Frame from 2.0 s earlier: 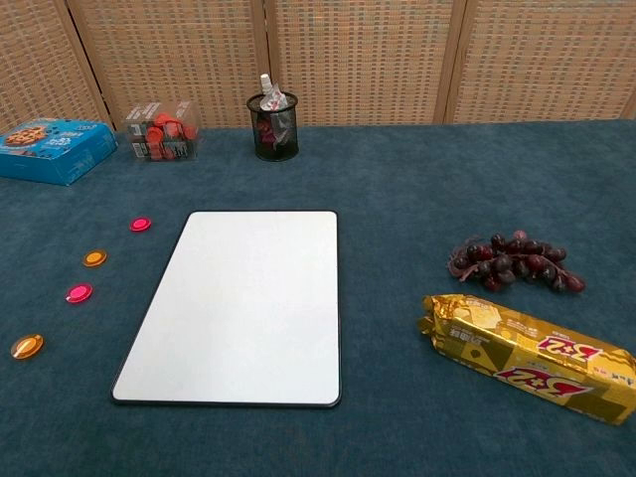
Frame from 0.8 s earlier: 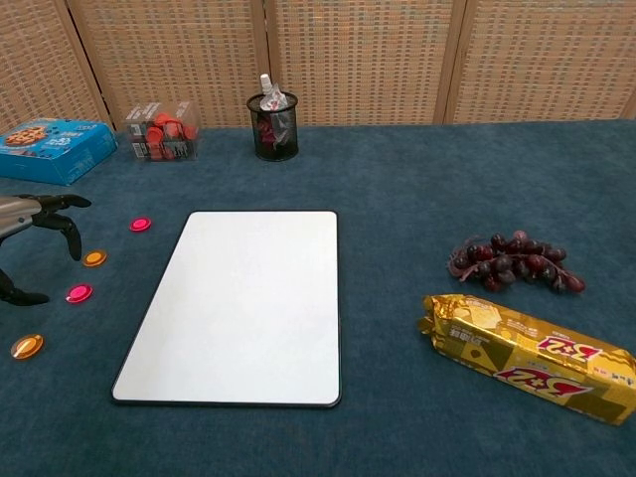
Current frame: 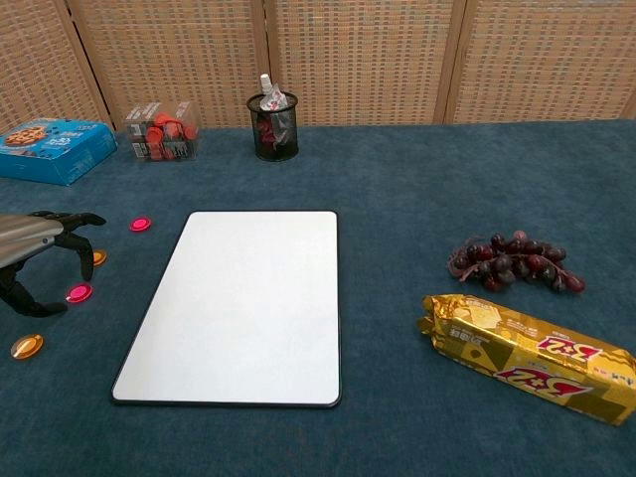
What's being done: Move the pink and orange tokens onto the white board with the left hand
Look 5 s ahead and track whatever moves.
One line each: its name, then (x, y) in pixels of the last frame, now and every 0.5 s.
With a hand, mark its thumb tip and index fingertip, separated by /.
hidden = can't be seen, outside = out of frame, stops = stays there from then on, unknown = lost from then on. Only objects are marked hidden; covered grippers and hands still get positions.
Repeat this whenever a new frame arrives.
pink round token: (78, 293) (78, 295) (140, 309) (152, 349) (152, 358) stops
orange round token: (27, 346) (27, 346) (27, 346) (27, 346) (27, 346) (27, 346) (24, 348) (25, 343) (75, 316) (147, 311) (152, 317)
left robot hand: (67, 307)/(87, 279) (73, 309)/(88, 285) (133, 324)/(151, 298) (133, 363)/(179, 307) (67, 345)/(110, 297) (15, 357)/(53, 315) (17, 366)/(42, 333) (27, 361)/(41, 333) (75, 332)/(89, 306) (141, 317)/(160, 284) (112, 285)/(147, 226)

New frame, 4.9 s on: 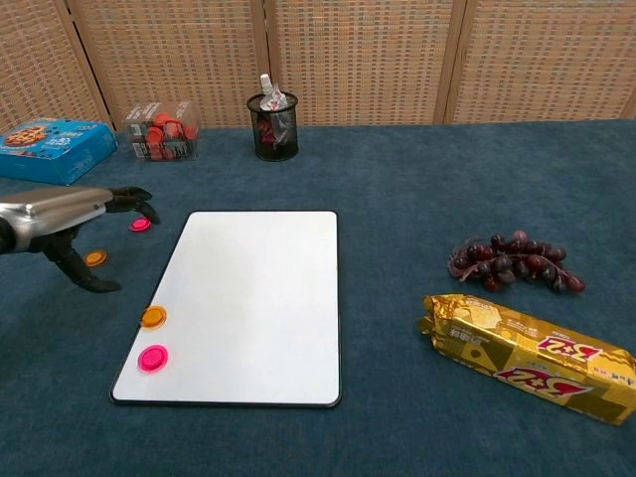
orange round token: (94, 258) (94, 258) (94, 258) (94, 259) (90, 258) (126, 261) (173, 286) (195, 311) (197, 318) stops
left robot hand: (120, 287)/(158, 223) (77, 274)/(101, 237) (82, 272)/(101, 247) (87, 271)/(99, 252) (84, 268)/(94, 250) (119, 272)/(130, 253) (165, 299)/(177, 276) (181, 320)/(202, 288) (158, 281)/(184, 243) (126, 238)/(147, 204) (126, 228)/(141, 203)

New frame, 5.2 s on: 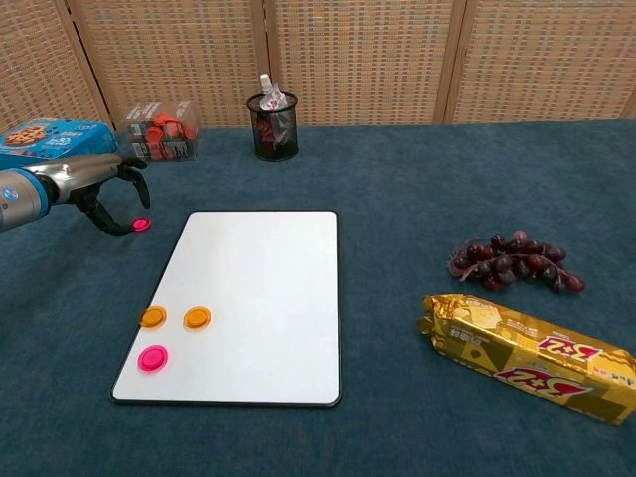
pink round token: (140, 225) (140, 225) (140, 225) (140, 227) (169, 218) (199, 284) (205, 334) (204, 345) (204, 349) (204, 352) (202, 355)
left robot hand: (133, 229)/(147, 208) (131, 229)/(145, 211) (134, 234)/(145, 216) (135, 236)/(143, 219) (161, 227)/(172, 209) (187, 295)/(207, 274) (192, 345)/(215, 323) (192, 356)/(213, 333) (193, 361)/(213, 337) (192, 364)/(213, 340) (190, 366)/(227, 327)

